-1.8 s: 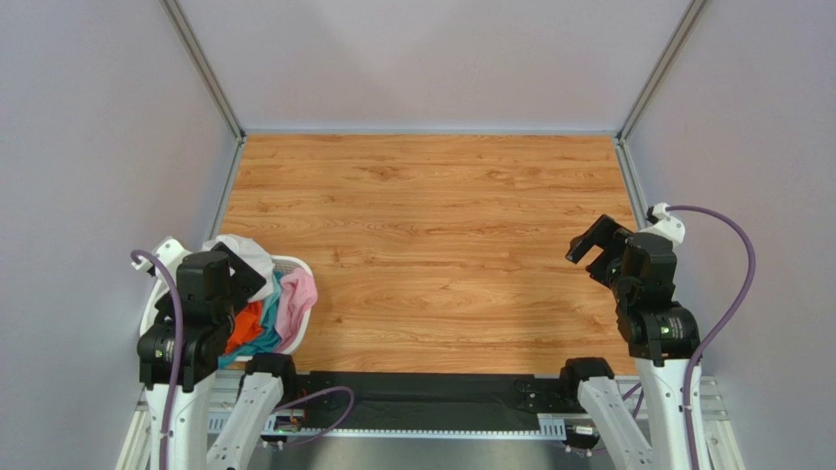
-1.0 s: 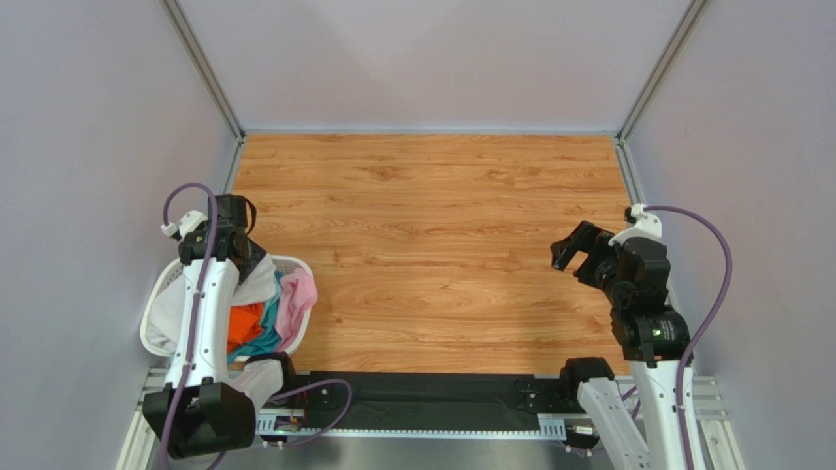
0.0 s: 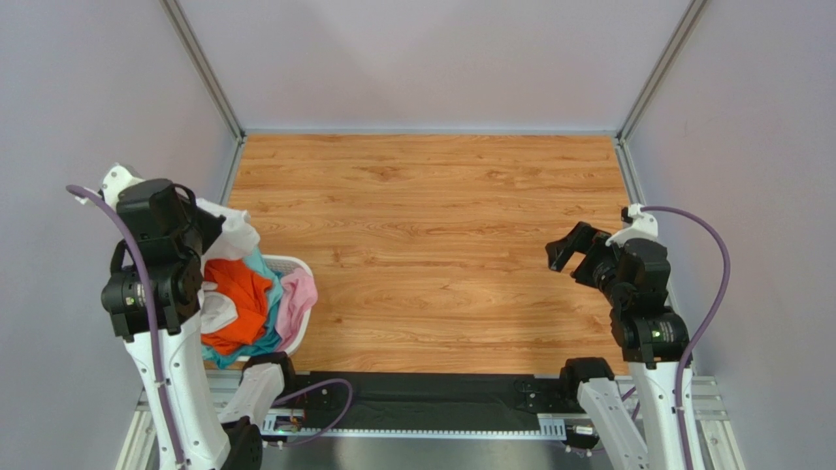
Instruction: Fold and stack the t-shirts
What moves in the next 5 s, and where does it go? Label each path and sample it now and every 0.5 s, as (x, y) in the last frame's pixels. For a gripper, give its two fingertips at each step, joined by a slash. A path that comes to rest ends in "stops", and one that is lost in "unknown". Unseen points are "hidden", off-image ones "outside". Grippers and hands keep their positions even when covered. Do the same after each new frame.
white t-shirt: (206, 268) (332, 221) (436, 219) (456, 251) (444, 266) (444, 266) (444, 266) (444, 267) (439, 265) (423, 268) (416, 273)
robot's left gripper: (209, 214)/(209, 214) (320, 131)/(320, 131) (437, 119)/(437, 119) (349, 242)/(382, 231) (360, 289)/(395, 282) (464, 300)/(499, 312) (477, 320)/(501, 331) (474, 321)/(490, 329) (435, 332)/(435, 332) (345, 306)/(345, 306) (333, 309)/(333, 309)
robot's right gripper: (549, 245)/(586, 257) (550, 238)/(587, 250) (572, 237)/(611, 256) (550, 253)/(588, 268) (539, 260)/(574, 275) (568, 260)/(600, 285) (571, 259)/(602, 286) (569, 259)/(599, 286) (566, 260)/(596, 286) (534, 276)/(568, 294) (503, 295)/(536, 305)

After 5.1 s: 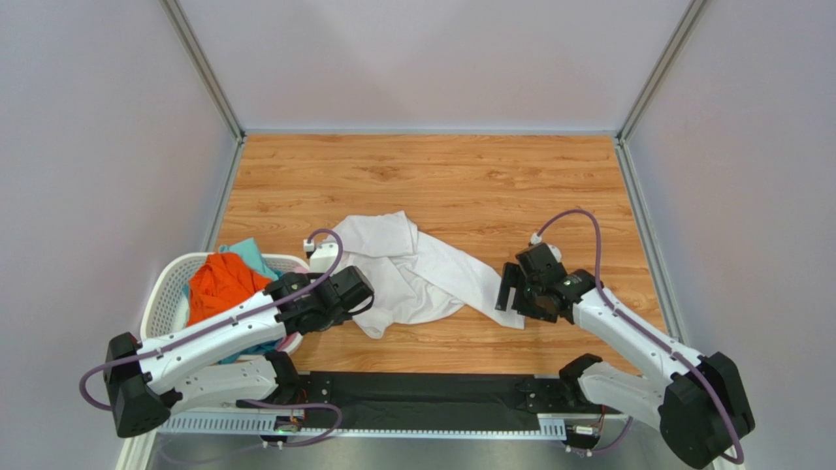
white t-shirt: (415, 274) (409, 273) (411, 267) (420, 275) (426, 279) (426, 279) (426, 279) (428, 259) (449, 263) (445, 300) (444, 303)
robot's left gripper: (335, 310)/(335, 310) (333, 313)/(333, 313) (321, 311)/(321, 311) (323, 314)/(323, 314) (326, 315)/(326, 315) (328, 314)/(328, 314) (329, 313)/(329, 313) (323, 272)/(323, 272) (288, 226)/(288, 226) (321, 269)/(321, 269) (334, 276)/(334, 276)
robot's right gripper: (499, 306)/(531, 314) (509, 315)/(509, 315) (529, 243)/(530, 243) (539, 279)/(544, 282) (544, 258)/(566, 268) (530, 297)/(553, 312) (531, 313)/(537, 317) (550, 263)/(550, 263) (581, 232)/(581, 232) (529, 264)/(529, 264) (513, 258)/(536, 265)

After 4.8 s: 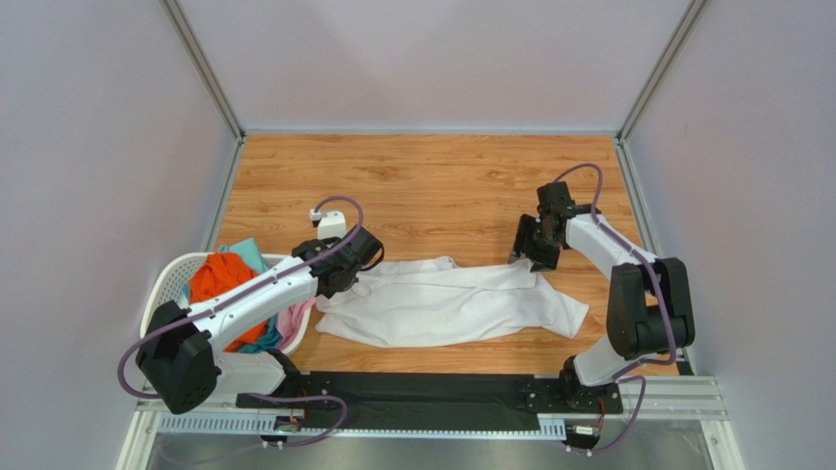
robot's right gripper: (511, 261)/(531, 268) (519, 277)/(541, 284) (519, 282)/(530, 285) (523, 279)/(529, 281) (520, 277)/(529, 280) (518, 274)/(529, 277) (521, 273)/(533, 276) (508, 273)/(524, 277) (526, 256)/(551, 261) (510, 268)/(532, 271) (507, 274)/(525, 277)

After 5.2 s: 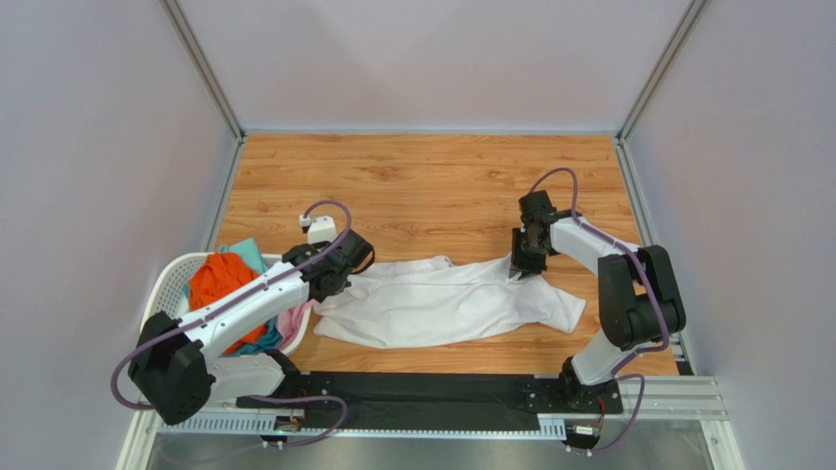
white t-shirt: (443, 302) (443, 301) (444, 281) (446, 229) (434, 269) (439, 279) (449, 268) (450, 271) (452, 278) (452, 282) (450, 286)
robot's left gripper: (326, 282)/(326, 282) (324, 283)/(324, 283) (311, 233)/(311, 233) (229, 184)/(229, 184) (241, 129)/(241, 129) (370, 131)/(370, 131) (400, 172)/(400, 172) (389, 180)/(389, 180) (377, 206)/(377, 206) (371, 231)/(371, 231) (370, 265)/(370, 265)
robot's right gripper: (511, 275)/(518, 276) (519, 268)/(519, 268) (543, 220)/(543, 220) (634, 192)/(634, 192) (634, 181)/(634, 181) (566, 194)/(566, 194) (537, 208)/(537, 208) (544, 201)/(544, 201) (550, 204)/(550, 204) (560, 209)/(560, 209) (560, 230)/(563, 231)

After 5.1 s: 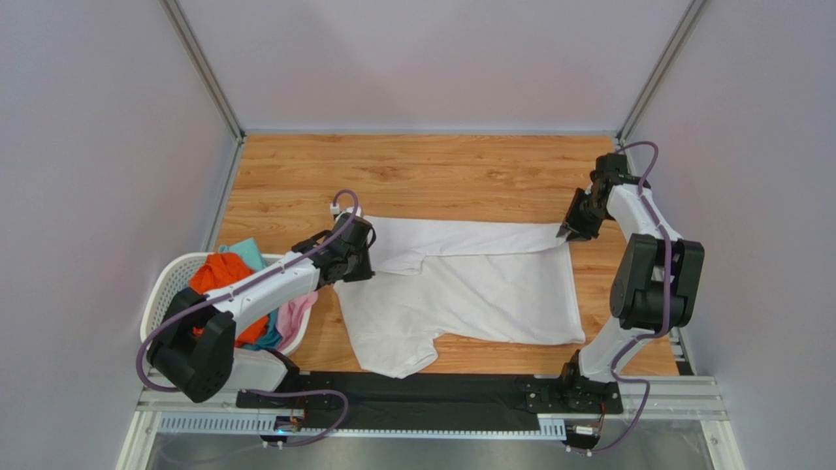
white t-shirt: (449, 287) (449, 287) (449, 287) (451, 272) (449, 246) (449, 239) (449, 239) (449, 239) (448, 240) (444, 246) (440, 250)
robot's left gripper: (365, 273)/(370, 272) (347, 268)/(383, 265) (369, 244)/(401, 239) (375, 235)/(405, 228) (379, 204)/(408, 196) (363, 235)/(399, 230) (348, 323)/(380, 315) (367, 316)/(390, 306) (391, 306)/(391, 306) (377, 316)/(377, 316) (373, 319)/(373, 319)
robot's right gripper: (560, 235)/(567, 239) (547, 216)/(579, 233) (516, 231)/(547, 245) (515, 223)/(545, 236) (515, 199)/(543, 213) (538, 221)/(571, 239) (538, 269)/(570, 289) (534, 274)/(565, 294) (535, 277)/(566, 297) (541, 286)/(567, 305) (545, 298)/(551, 304)

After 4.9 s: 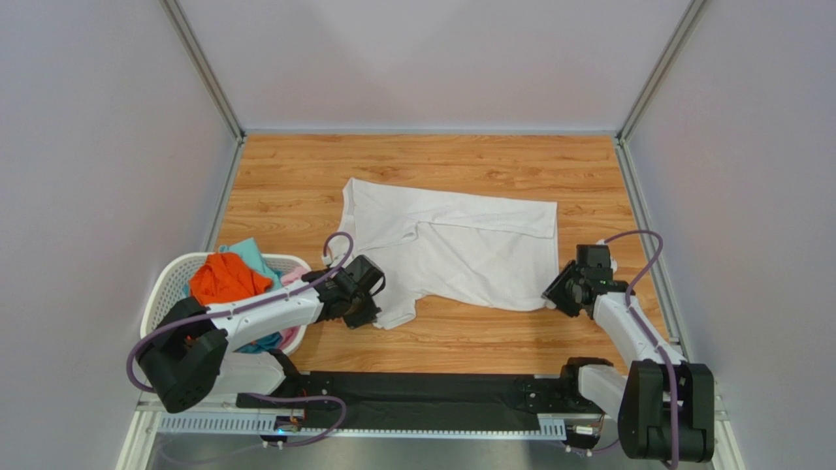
white t-shirt: (440, 249) (441, 253) (449, 243) (443, 236) stops
robot's left gripper: (374, 319)/(374, 319) (369, 315)/(369, 315) (375, 274)/(375, 274) (378, 247)/(378, 247) (377, 226)/(377, 226) (359, 225)/(391, 213) (379, 246)/(410, 234) (390, 224)/(420, 212) (388, 190)/(417, 178) (366, 223)/(399, 212) (384, 234)/(415, 225)
robot's right gripper: (544, 295)/(553, 303) (548, 304)/(548, 304) (549, 281)/(549, 281) (548, 256)/(548, 256) (550, 239)/(550, 239) (545, 216)/(575, 237) (532, 249)/(563, 267) (533, 246)/(567, 263) (535, 246)/(569, 263) (520, 208)/(552, 221) (497, 219)/(528, 228)

